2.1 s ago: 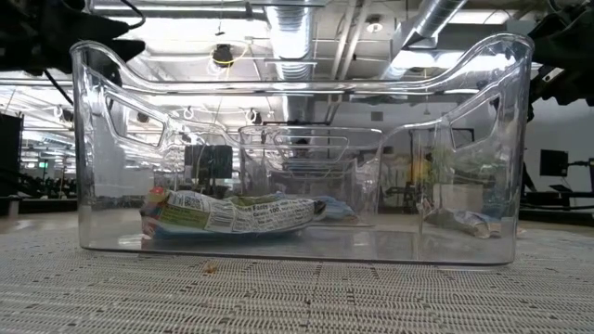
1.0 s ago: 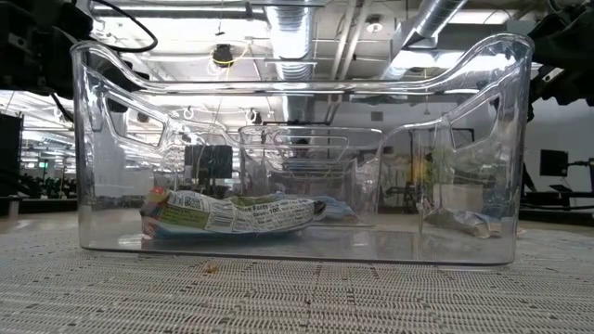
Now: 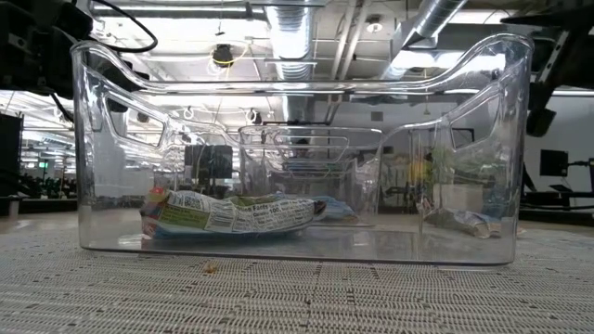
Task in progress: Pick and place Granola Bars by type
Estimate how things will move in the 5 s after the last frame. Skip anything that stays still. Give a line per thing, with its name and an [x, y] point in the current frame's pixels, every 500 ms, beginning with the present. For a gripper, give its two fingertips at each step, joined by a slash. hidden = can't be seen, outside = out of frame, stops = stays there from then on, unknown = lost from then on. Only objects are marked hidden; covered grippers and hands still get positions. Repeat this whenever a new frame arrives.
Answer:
blue granola bar: [436, 212] [436, 212] [436, 212] [436, 212] [436, 212] [436, 212] [436, 212] [436, 212] [435, 210] [420, 181] [399, 113]
robot's right gripper: [502, 26]/[484, 70] [480, 59]/[476, 98] [429, 91]/[445, 111] [392, 119]/[413, 126] [417, 155]/[442, 154] [417, 183]/[444, 184] [419, 195]/[447, 198] [407, 218]/[435, 220] [419, 218]/[429, 218] [410, 194]/[416, 196] [381, 108]/[385, 112]

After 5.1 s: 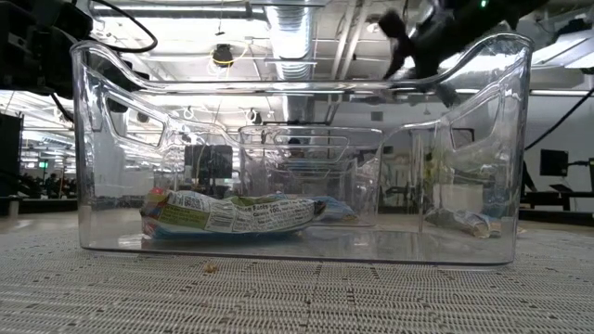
blue granola bar: [394, 97] [367, 84] [342, 101] [317, 137] [321, 163] [324, 198] [324, 204] stops
robot's right gripper: [376, 88]/[380, 93] [366, 70]/[370, 75] [324, 82]/[328, 84] [315, 127]/[317, 126] [318, 137]/[320, 135] [321, 140]/[328, 135] [326, 117]/[337, 115] [351, 65]/[367, 69] [389, 41]/[409, 51] [410, 64]/[434, 75] [460, 86]/[494, 100]

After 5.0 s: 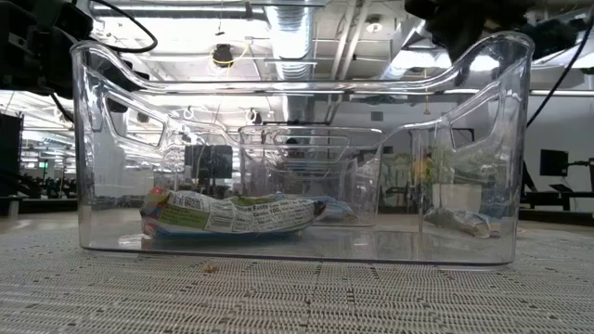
wide clear plastic bin: [302, 160] [302, 160] [302, 160] [304, 130] [308, 155] stops
green, white and blue granola bar: [231, 214] [231, 214] [231, 214] [231, 199] [232, 217] stops
robot's right gripper: [460, 86]/[494, 100] [457, 131]/[491, 137] [448, 197]/[481, 199] [441, 205]/[473, 208] [439, 201]/[472, 205] [434, 189]/[467, 196] [430, 185]/[462, 191] [442, 195]/[475, 199] [432, 214]/[466, 218] [446, 217]/[469, 220] [451, 217]/[459, 218]

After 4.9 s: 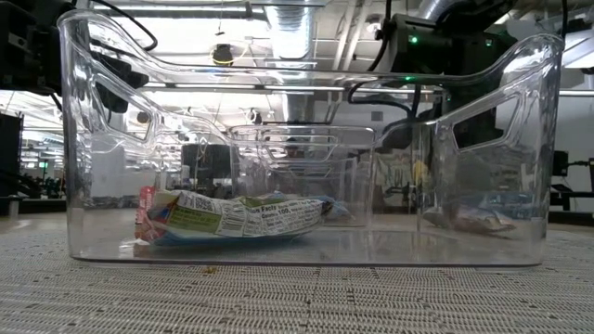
pale silvery granola bar: [468, 219] [454, 186] [418, 137] [376, 91] [358, 86] [343, 99] [324, 119] [325, 150] [325, 192] [323, 204] [323, 206]
robot's right gripper: [453, 218]/[462, 219] [437, 189]/[445, 191] [404, 134]/[410, 136] [363, 73]/[367, 76] [357, 60]/[361, 62] [332, 85]/[335, 85] [317, 118]/[318, 115] [320, 146]/[320, 144] [324, 150]/[324, 146] [327, 142]/[330, 136] [362, 95]/[371, 94]

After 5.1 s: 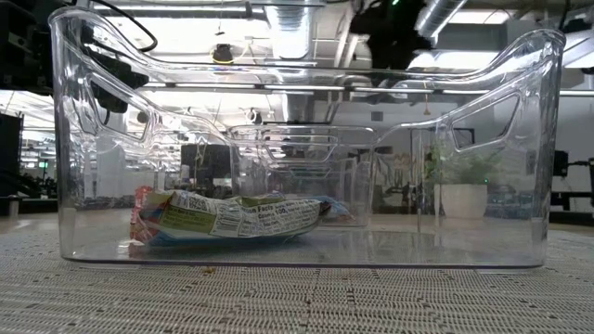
purplish foil granola bar: hidden hidden hidden hidden hidden hidden hidden hidden hidden [586, 209] [571, 170]
robot's right gripper: [374, 85]/[386, 86] [425, 45]/[445, 51] [451, 17]/[474, 27] [501, 7]/[528, 16] outside outside outside outside outside outside outside

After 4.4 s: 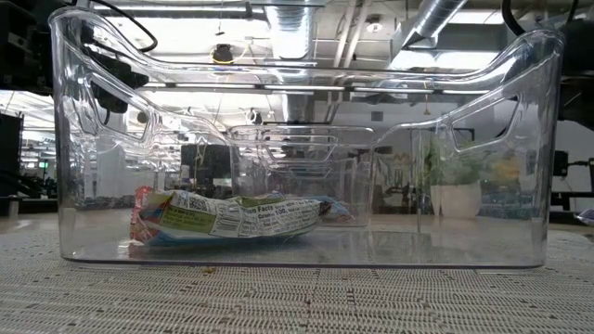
purplish foil granola bar: [589, 217] [574, 178] [559, 139] [520, 109] [446, 92] [373, 75] [326, 78] [321, 109] [316, 144] [316, 170] [316, 196]
robot's right gripper: outside outside outside [512, 111]/[512, 112] [414, 93]/[414, 93] [346, 68]/[346, 68] [333, 74]/[333, 75] [331, 117]/[331, 117] [329, 118]/[333, 122] [328, 96]/[335, 104] outside

